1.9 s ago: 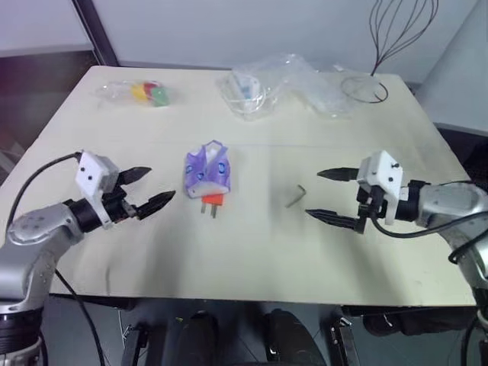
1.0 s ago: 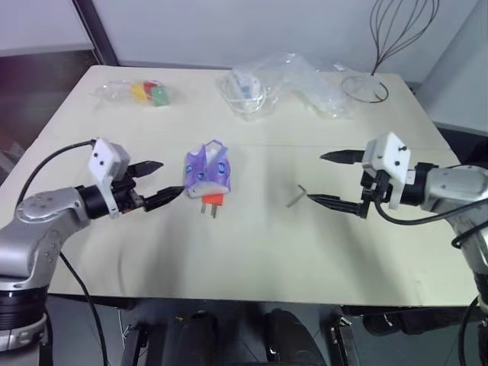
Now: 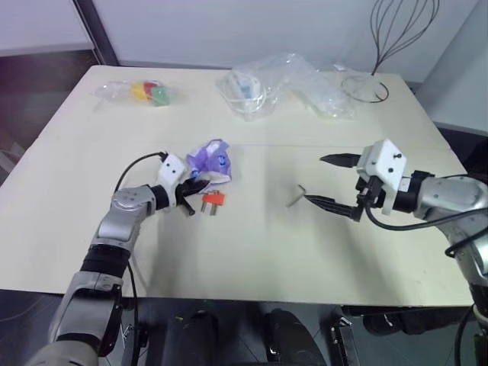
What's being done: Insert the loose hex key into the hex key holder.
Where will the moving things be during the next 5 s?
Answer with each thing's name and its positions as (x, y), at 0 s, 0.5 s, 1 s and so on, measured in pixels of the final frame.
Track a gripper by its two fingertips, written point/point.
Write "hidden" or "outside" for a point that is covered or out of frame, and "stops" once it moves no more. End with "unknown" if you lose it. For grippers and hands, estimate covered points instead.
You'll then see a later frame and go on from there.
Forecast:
purple tissue pack: (209, 163) (116, 147) (57, 174) (44, 181) (39, 184) (36, 188) stops
orange hex key holder with keys: (213, 201) (213, 201) (213, 201) (213, 201) (210, 201) (207, 201) (207, 201) (206, 199) (224, 177) (236, 164) (232, 156)
left gripper: (203, 177)/(210, 181) (115, 150)/(123, 153) (57, 169)/(67, 171) (39, 149)/(95, 146) (97, 158)/(141, 167) (159, 175)/(179, 197) (153, 176)/(175, 199) (149, 176)/(172, 199) (168, 161)/(189, 184) (208, 138)/(221, 159) (226, 139)/(237, 160)
right gripper: (319, 159)/(303, 196) (312, 160)/(296, 197) (307, 163)/(292, 199) (305, 164)/(291, 200) (269, 170)/(257, 203) (229, 181)/(220, 211) (220, 181)/(210, 210) (213, 190)/(210, 203) (234, 169)/(231, 182) (244, 154)/(245, 169) (241, 145)/(243, 161)

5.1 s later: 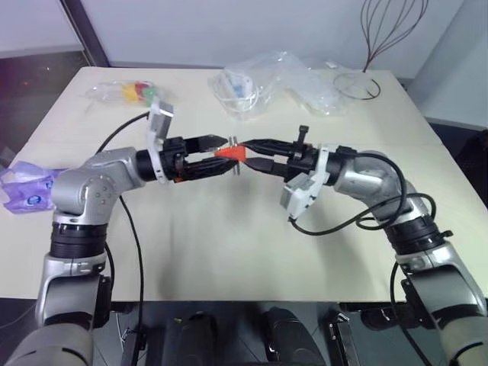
orange hex key holder with keys: (231, 154) (232, 153) (234, 155) (233, 160) (233, 158) (231, 157) (219, 148) (217, 150) stops
left gripper: (229, 140)/(239, 161) (233, 152)/(237, 157) (235, 155)/(239, 160) (238, 151)/(244, 159) (239, 152)/(243, 157) (236, 151)/(242, 156) (224, 142)/(230, 148) (223, 145)/(229, 151) stops
right gripper: (240, 143)/(242, 159) (241, 141)/(242, 158) (243, 144)/(245, 160) (241, 148)/(242, 165) (242, 144)/(243, 166) (242, 135)/(241, 172) (284, 133)/(265, 165) (285, 165)/(271, 168) (284, 190)/(274, 193) (280, 192)/(272, 195) (277, 187)/(271, 189)

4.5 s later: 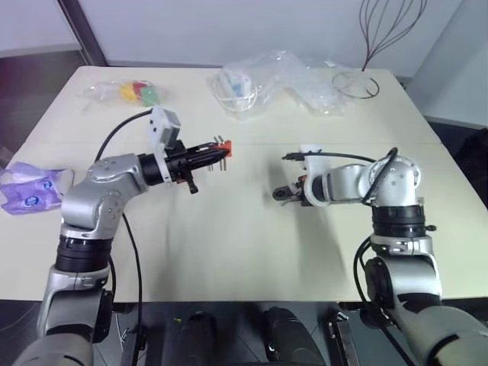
orange hex key holder with keys: (220, 151) (219, 152) (218, 153) (221, 146) (220, 140) (221, 140) (221, 140) (221, 140) (224, 140) (255, 183) (265, 203)
metal hex key: (292, 196) (287, 193) (282, 189) (258, 86) (225, 101) (227, 111) (227, 118) (228, 125) (230, 139) (261, 183) (272, 203)
left gripper: (225, 146)/(230, 151) (225, 147)/(230, 152) (224, 148)/(230, 153) (226, 140)/(232, 146) (226, 134)/(231, 140) (226, 134)/(231, 140) (227, 134)/(232, 140) (227, 134)/(233, 140) (230, 133)/(235, 139) (258, 178)/(263, 180) (265, 197)/(273, 200)
right gripper: (280, 192)/(272, 195) (277, 187)/(271, 189) (274, 181)/(271, 183) (265, 68)/(262, 70) (228, 81)/(223, 84) (231, 90)/(225, 95) (233, 96)/(225, 104) (236, 102)/(226, 113) (258, 117)/(229, 145) (323, 149)/(291, 165) (328, 156)/(294, 170)

